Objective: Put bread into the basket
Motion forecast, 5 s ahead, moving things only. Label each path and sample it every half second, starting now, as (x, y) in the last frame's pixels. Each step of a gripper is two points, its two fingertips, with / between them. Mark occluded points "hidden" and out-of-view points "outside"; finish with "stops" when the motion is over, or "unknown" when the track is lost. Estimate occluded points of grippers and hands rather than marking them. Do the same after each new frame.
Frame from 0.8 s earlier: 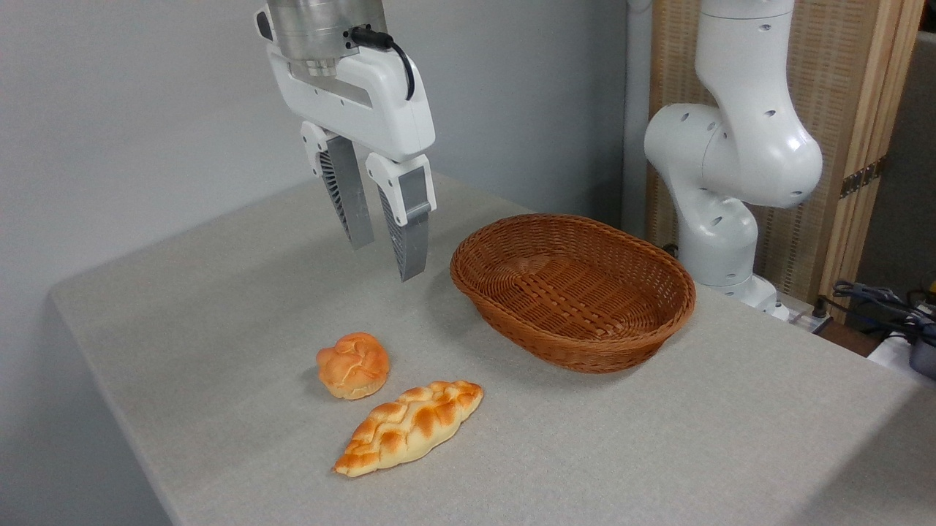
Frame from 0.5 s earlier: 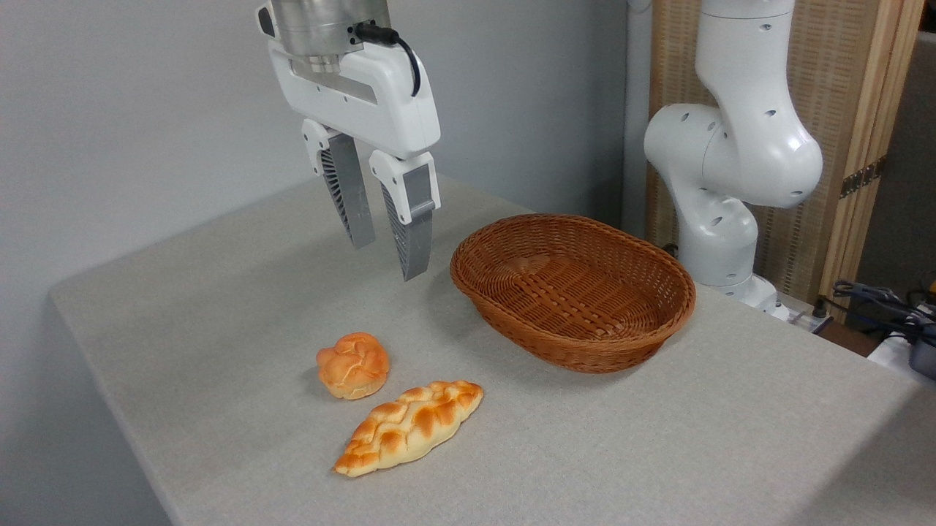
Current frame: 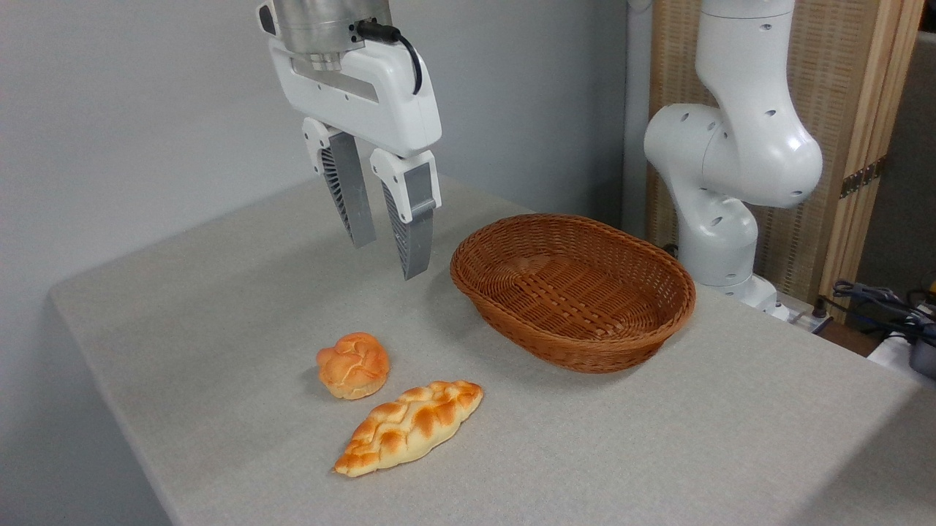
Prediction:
round bread roll: (352, 365) (352, 365) (352, 365) (352, 365) (352, 365) (369, 335) (448, 274) (505, 267) (538, 264) stops
white gripper with gray fingers: (364, 243)/(415, 275) (320, 273)/(351, 310) (342, 319)/(364, 355) (349, 337)/(367, 370) (351, 343)/(364, 369) (367, 313)/(377, 330) (443, 252)/(452, 267) (494, 244)/(500, 258) (517, 234)/(522, 252) (445, 222)/(469, 249) (366, 218)/(413, 250)

